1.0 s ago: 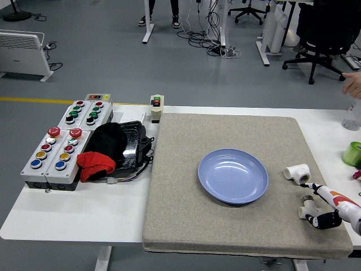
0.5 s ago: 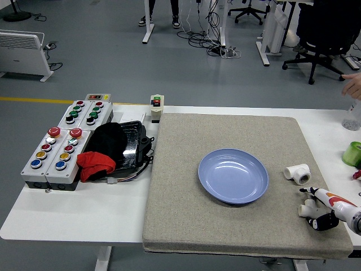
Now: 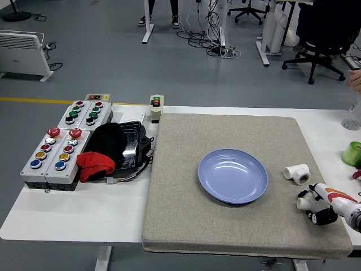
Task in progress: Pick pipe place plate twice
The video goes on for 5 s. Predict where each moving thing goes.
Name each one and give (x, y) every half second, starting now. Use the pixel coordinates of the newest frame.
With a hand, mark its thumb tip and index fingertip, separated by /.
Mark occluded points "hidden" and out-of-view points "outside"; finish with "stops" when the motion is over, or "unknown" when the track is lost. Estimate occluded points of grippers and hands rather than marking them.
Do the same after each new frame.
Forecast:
white tee pipe fitting with metal threaded end: (310, 203) (269, 174) (243, 181) (238, 183) stops
wide white tee pipe fitting: (297, 173) hidden (297, 173) (297, 173) (297, 173) (297, 173) (293, 164) (249, 163) (223, 169) (214, 172) (214, 172)
five-fingered robot hand: (306, 212)/(298, 196) (263, 184)/(256, 170) (243, 187)/(235, 160) (272, 171)/(275, 137) (286, 176)/(291, 145) (292, 183)/(291, 160) (289, 171)/(284, 157) (247, 170)/(240, 157) (222, 173)/(214, 146) (223, 148)/(229, 110) (293, 115)/(309, 87)
human hand on the left: (349, 71)/(347, 86) (359, 85)/(356, 96) (343, 86)/(340, 90) (351, 95)/(347, 82) (355, 104)/(350, 90) (356, 106)/(354, 96) (355, 107)/(353, 98) (356, 107)/(355, 96) (357, 99)/(357, 93) (349, 88)/(345, 90) (305, 91)/(301, 93)

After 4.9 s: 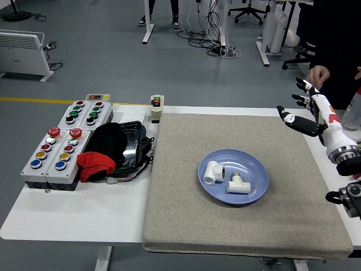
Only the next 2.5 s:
white tee pipe fitting with metal threaded end: (239, 183) (239, 183) (239, 183) (238, 187) (248, 182) (252, 178)
wide white tee pipe fitting: (214, 172) (214, 172) (214, 172) (221, 177) (228, 176) (232, 175)
blue plate: (233, 176) (233, 176) (233, 176) (233, 175) (236, 169) (238, 168)
five-fingered robot hand: (278, 107)/(297, 78) (351, 144)/(356, 121) outside outside outside outside
human hand on the left: (317, 88)/(313, 89) (259, 103)/(254, 108) (253, 174)/(227, 181) (250, 185)/(238, 205) (256, 183)/(246, 197) (258, 181)/(249, 194)
human hand on the right: (357, 68)/(355, 78) (350, 95)/(355, 97) (353, 96)/(359, 94) (351, 97)/(356, 96) (347, 98)/(354, 99) (347, 99)/(353, 100)

